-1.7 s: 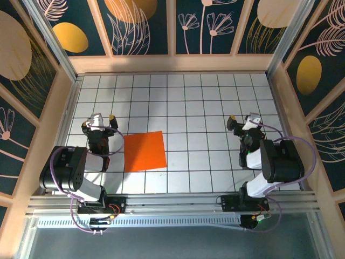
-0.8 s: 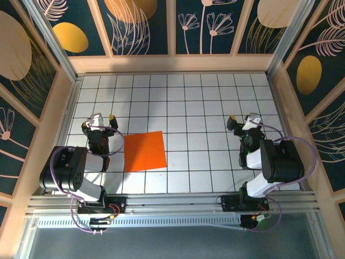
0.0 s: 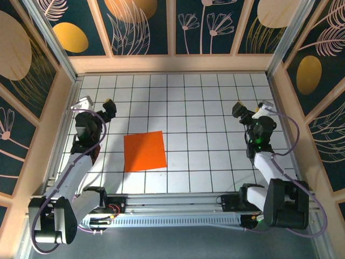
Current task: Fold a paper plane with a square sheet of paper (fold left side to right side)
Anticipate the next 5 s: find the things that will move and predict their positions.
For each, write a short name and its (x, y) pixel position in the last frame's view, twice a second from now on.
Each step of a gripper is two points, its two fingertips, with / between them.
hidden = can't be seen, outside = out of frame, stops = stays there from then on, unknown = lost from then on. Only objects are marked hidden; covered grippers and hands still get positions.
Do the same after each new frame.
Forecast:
orange square paper: (144, 152) (146, 151) (147, 150) (148, 149) (164, 137) (168, 134) (169, 133) (169, 133) (171, 132) stops
robot's left gripper: (90, 108)/(108, 100) (127, 131)/(136, 127) (142, 149)/(148, 146) (150, 148)/(154, 146) (166, 136)/(170, 135) (170, 130)/(175, 129) (159, 133)/(163, 133) (158, 140)/(160, 139) (160, 140)/(161, 140) (161, 140)/(163, 139) (157, 135)/(163, 133)
robot's right gripper: (239, 103)/(256, 109) (225, 113)/(238, 120) (217, 113)/(230, 119) (217, 113)/(231, 120) (217, 115)/(231, 121) (216, 113)/(230, 119) (187, 117)/(202, 117) (175, 123)/(189, 120) (175, 125)/(188, 121) (173, 129)/(183, 126) (176, 131)/(181, 130)

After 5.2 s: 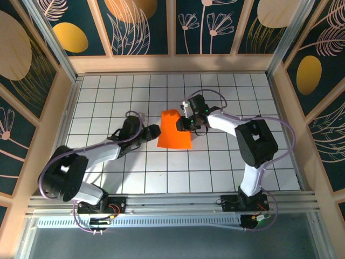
orange square paper: (174, 130) (181, 115) (175, 119) (174, 117) (172, 128) (171, 138) (171, 137) (175, 137) (178, 136) stops
robot's left gripper: (150, 133)/(159, 130) (141, 120)/(152, 120) (152, 112)/(159, 118) (158, 115)/(158, 115) (159, 121)/(159, 121) (157, 134)/(157, 134) (157, 136)/(157, 136) (161, 131)/(166, 129) (174, 132)/(180, 130) (176, 130)/(178, 129) (176, 131)/(176, 131)
robot's right gripper: (178, 128)/(182, 128) (183, 113)/(186, 113) (177, 121)/(177, 120) (179, 114)/(181, 111) (192, 105)/(199, 104) (192, 125)/(193, 126) (188, 136)/(188, 136) (188, 136)/(189, 136) (188, 136)/(188, 136) (188, 136)/(188, 136) (189, 131)/(189, 131)

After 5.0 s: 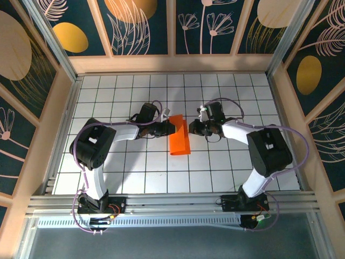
robot's left gripper: (176, 131)/(176, 131) (177, 132)/(177, 132) (177, 132)/(177, 132) (168, 128)/(173, 126) (167, 137)/(174, 136) stops
robot's right gripper: (189, 130)/(190, 130) (182, 128)/(188, 130) (180, 132)/(182, 133) (183, 133)/(183, 133) (184, 134)/(184, 134) (184, 134)/(184, 134) (184, 133)/(188, 134) (193, 123)/(200, 125) stops

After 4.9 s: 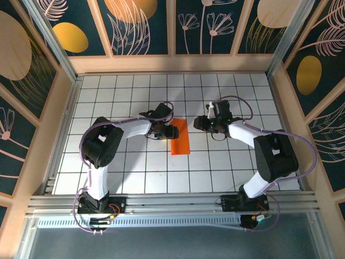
robot's left gripper: (168, 138)/(176, 137) (168, 138)/(176, 137) (168, 138)/(176, 137) (168, 138)/(176, 137) (168, 138)/(176, 137) (168, 138)/(176, 137) (168, 138)/(176, 137) (168, 138)/(176, 137) (166, 136)/(177, 135) (171, 128)/(175, 128) (176, 134)/(177, 134)
robot's right gripper: (195, 124)/(201, 126) (193, 125)/(198, 127) (187, 132)/(189, 133) (188, 131)/(190, 132) (188, 132)/(190, 132) (185, 133)/(187, 134) (184, 135)/(185, 135) (185, 137)/(185, 137) stops

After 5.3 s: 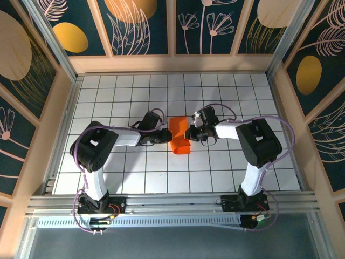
robot's left gripper: (171, 138)/(171, 137) (168, 138)/(169, 138) (175, 132)/(175, 132) (177, 137)/(177, 137) (176, 137)/(177, 137) (176, 137)/(177, 137) (176, 137)/(177, 137) (176, 142)/(176, 142) (172, 149)/(172, 149) (174, 134)/(174, 134) (179, 144)/(179, 144)
robot's right gripper: (186, 138)/(186, 138) (186, 138)/(186, 138) (186, 138)/(186, 138) (185, 138)/(186, 138) (185, 137)/(185, 137) (182, 132)/(182, 132) stops

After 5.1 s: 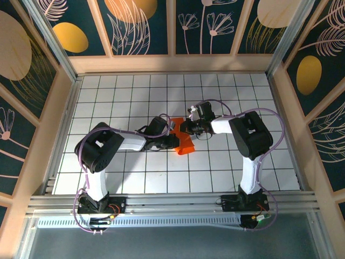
robot's left gripper: (179, 144)/(180, 144) (179, 149)/(179, 149) (178, 154)/(178, 154) (183, 147)/(183, 147) (182, 153)/(182, 153) (177, 160)/(177, 160) (175, 137)/(175, 137) (178, 139)/(178, 139) stops
robot's right gripper: (180, 130)/(180, 130) (180, 130)/(180, 130) (180, 130)/(180, 130) (180, 130)/(180, 130) (180, 130)/(180, 130) (180, 130)/(180, 130) (180, 130)/(180, 130) (180, 130)/(180, 130) (181, 130)/(181, 130) (185, 135)/(185, 135) (184, 145)/(184, 145)

